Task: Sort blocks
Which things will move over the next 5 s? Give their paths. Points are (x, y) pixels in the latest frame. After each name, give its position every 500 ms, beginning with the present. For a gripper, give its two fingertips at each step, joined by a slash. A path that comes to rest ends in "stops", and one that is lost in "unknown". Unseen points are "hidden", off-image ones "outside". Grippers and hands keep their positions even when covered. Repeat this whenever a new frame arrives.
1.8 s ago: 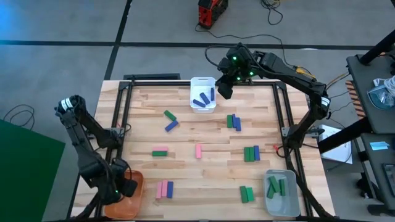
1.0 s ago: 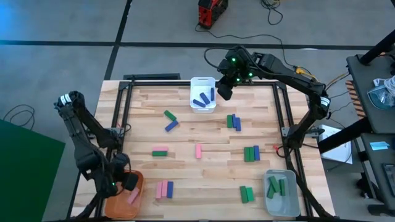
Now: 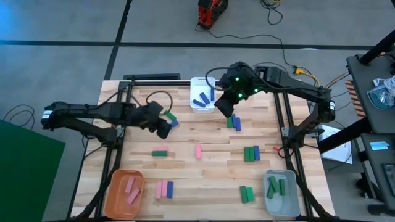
blue block: (234, 121) (234, 121) (234, 121) (234, 121) (234, 121) (234, 120) (232, 118) (227, 110) (216, 94) (206, 78) (204, 75)
left gripper: (159, 123)/(157, 131) (165, 116)/(159, 124) (167, 115)/(162, 123) (169, 114)/(164, 122) (171, 113)/(166, 121) (172, 113)/(167, 120) (172, 113)/(167, 120) (173, 112)/(167, 120) (176, 110)/(167, 118) (179, 107)/(168, 117) (177, 103)/(166, 114)
right gripper: (219, 104)/(226, 107) (227, 115)/(234, 117) (230, 116)/(237, 116) (231, 117)/(237, 117) (231, 118)/(237, 118) (231, 120)/(237, 119) (230, 118)/(235, 117) (225, 111)/(230, 109) (214, 95)/(220, 94) (203, 80)/(209, 78) (201, 76)/(207, 75)

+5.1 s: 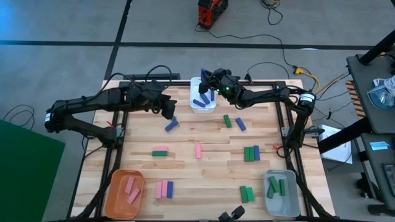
blue block: (204, 75) (202, 89) stops
left gripper: (176, 102)/(165, 113) (175, 102)/(165, 113) (175, 102)/(165, 113) (172, 107)/(162, 116) (171, 112)/(162, 120) (175, 118)/(170, 127) (181, 130)/(181, 136) (187, 141)/(192, 144) (193, 153)/(204, 153) stops
right gripper: (201, 76)/(207, 75) (200, 78)/(208, 73) (204, 74)/(211, 70) (230, 80)/(237, 78) (239, 89)/(246, 88) (241, 104)/(248, 104) (245, 105)/(252, 106) (249, 106)/(257, 108) (254, 107)/(261, 109) stops

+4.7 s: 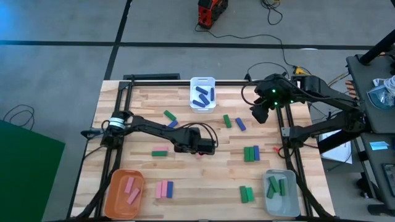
pink block: (198, 151) hidden hidden hidden hidden hidden hidden (191, 155) (183, 160) hidden hidden
left gripper: (193, 151)/(204, 151) (193, 151)/(203, 151) (193, 151)/(203, 151) (194, 151)/(202, 151) (195, 150)/(201, 152) (195, 150)/(201, 152) (194, 150)/(200, 152) (189, 153)/(195, 156) (168, 162)/(173, 166) (142, 171)/(146, 175) (126, 180)/(130, 185)
right gripper: (252, 108)/(260, 110) (252, 108)/(260, 110) (252, 108)/(259, 110) (252, 108)/(259, 110) (252, 108)/(259, 110) (252, 108)/(259, 110) (252, 108)/(259, 110) (252, 108)/(259, 110) (249, 107)/(257, 109) (242, 106)/(249, 108) (233, 107)/(240, 108)

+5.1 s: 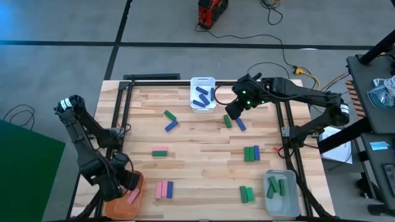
pink block: hidden hidden (127, 191) (133, 187) stops
left gripper: (123, 182)/(127, 187) (123, 184)/(129, 190) (124, 187)/(131, 194) (130, 174)/(137, 181) (150, 153)/(155, 160) (159, 143)/(160, 152) (163, 138)/(162, 148) stops
right gripper: (231, 107)/(238, 109) (231, 107)/(238, 109) (230, 107)/(238, 109) (233, 123)/(240, 125) (240, 145)/(248, 146) (244, 166)/(252, 166) (246, 185)/(254, 185) (241, 193)/(249, 193) (241, 192)/(249, 193) (239, 179)/(246, 182) (237, 160)/(244, 162)

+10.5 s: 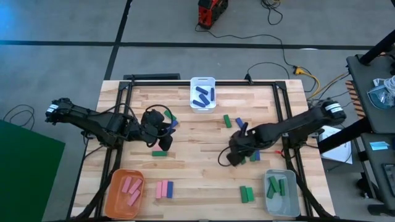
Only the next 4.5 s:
green block: (242, 157) hidden hidden hidden hidden (279, 203) stops
left gripper: (165, 133)/(163, 143) (165, 133)/(163, 143) (165, 132)/(163, 142) (165, 131)/(163, 141) (165, 131)/(163, 141) (165, 132)/(163, 142) (165, 133)/(163, 142) (167, 132)/(164, 142) (168, 132)/(165, 141) (172, 128)/(168, 137)
right gripper: (239, 157)/(245, 156) (264, 172)/(269, 169) (278, 193)/(282, 188) (278, 201)/(282, 195) (278, 203)/(282, 197) (265, 189)/(272, 183) (246, 164)/(254, 162) (239, 148)/(248, 147) (233, 133)/(242, 133) (233, 118)/(241, 120)

